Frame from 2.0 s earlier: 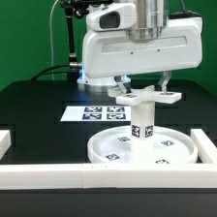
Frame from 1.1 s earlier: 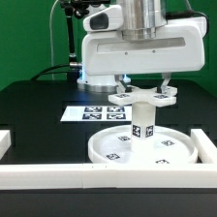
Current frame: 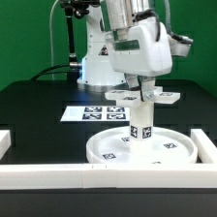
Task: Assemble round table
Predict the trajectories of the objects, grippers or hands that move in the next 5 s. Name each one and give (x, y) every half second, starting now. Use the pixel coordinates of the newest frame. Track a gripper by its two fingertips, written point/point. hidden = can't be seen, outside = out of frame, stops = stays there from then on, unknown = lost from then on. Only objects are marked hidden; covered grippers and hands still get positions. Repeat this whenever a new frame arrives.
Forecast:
gripper: (137, 97)/(148, 100) (144, 97)/(143, 101) (148, 89)/(149, 95) (150, 75)/(153, 78) (144, 77)/(171, 78) (140, 78)/(175, 76) (138, 81)/(175, 75) (140, 82)/(170, 75) (145, 85)/(164, 77) (147, 91)/(150, 83) (147, 99)/(142, 89)

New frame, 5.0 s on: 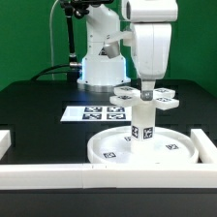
white cross-shaped table base: (144, 101) (144, 101) (142, 100) (140, 100) (139, 100) (139, 101) (136, 101) (143, 101) stops
white cylindrical table leg: (143, 134) (143, 134) (140, 133) (139, 133) (138, 133) (138, 133) (136, 133) (143, 134) stops
white round tabletop: (143, 150) (143, 150) (141, 149) (139, 149) (138, 149) (138, 149) (137, 149) (143, 149) stops
gripper: (147, 99)/(142, 89) (145, 103)/(141, 92) (142, 103)/(139, 95) (136, 103)/(141, 96) (129, 102)/(147, 97) (127, 102)/(150, 98) (124, 101)/(149, 100) (134, 100)/(154, 101) (137, 99)/(149, 102) (144, 98)/(141, 102) (148, 97)/(138, 103)

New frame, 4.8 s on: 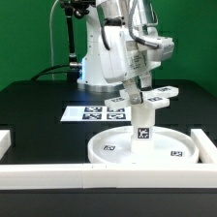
gripper: (147, 98)/(139, 103) (150, 89)/(142, 95) (148, 88)/(146, 93) (147, 85)/(170, 87) (142, 87)/(176, 85) (140, 87)/(178, 82) (140, 89)/(171, 82) (143, 95)/(158, 86) (139, 99)/(150, 89) (136, 103)/(148, 92) (136, 104)/(147, 93)

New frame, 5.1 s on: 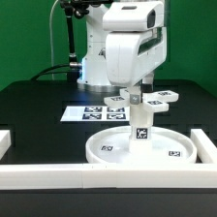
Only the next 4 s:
gripper: (137, 103)/(146, 94) (137, 102)/(146, 95) (131, 100)/(152, 95) (132, 100)/(156, 96) (131, 98)/(156, 98) (135, 97)/(154, 99) (138, 96)/(151, 100) (142, 96)/(148, 100) (142, 79)/(154, 83)

